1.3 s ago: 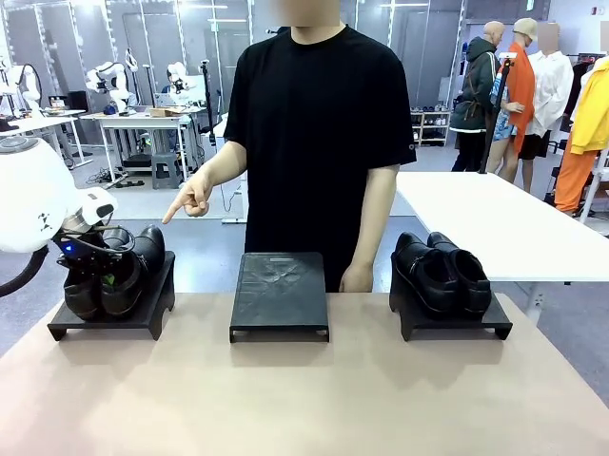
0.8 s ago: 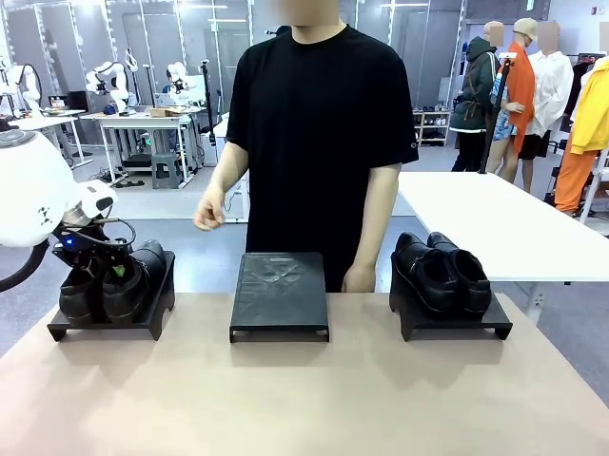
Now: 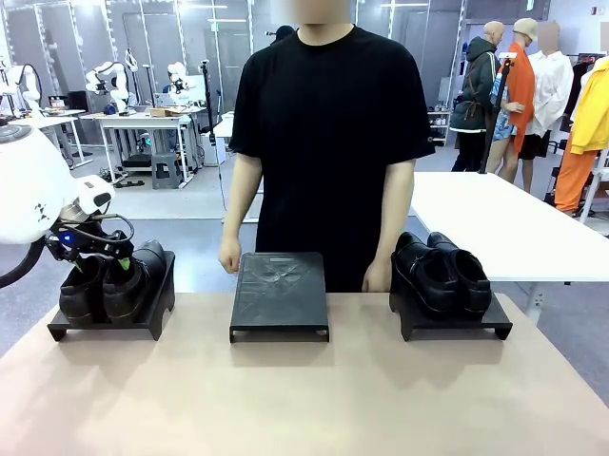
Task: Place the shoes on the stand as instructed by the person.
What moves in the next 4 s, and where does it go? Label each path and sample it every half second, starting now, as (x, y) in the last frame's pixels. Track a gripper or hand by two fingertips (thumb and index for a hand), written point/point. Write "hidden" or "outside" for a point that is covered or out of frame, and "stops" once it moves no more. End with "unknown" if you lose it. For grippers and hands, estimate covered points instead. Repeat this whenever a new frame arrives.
human hand on the left: (236, 269)/(229, 273) (236, 286)/(232, 292) (207, 288)/(201, 295) (204, 287)/(198, 295) (221, 287)/(213, 295) (226, 289)/(217, 295) (226, 288)/(219, 295) stops
human hand on the right: (364, 291)/(371, 299) (364, 286)/(370, 293) (324, 284)/(326, 291) (324, 282)/(326, 289) (325, 284)/(329, 291) stops
robot's left gripper: (126, 266)/(86, 267) (126, 267)/(86, 268) (126, 267)/(86, 268) (104, 262)/(63, 266) outside outside outside stops

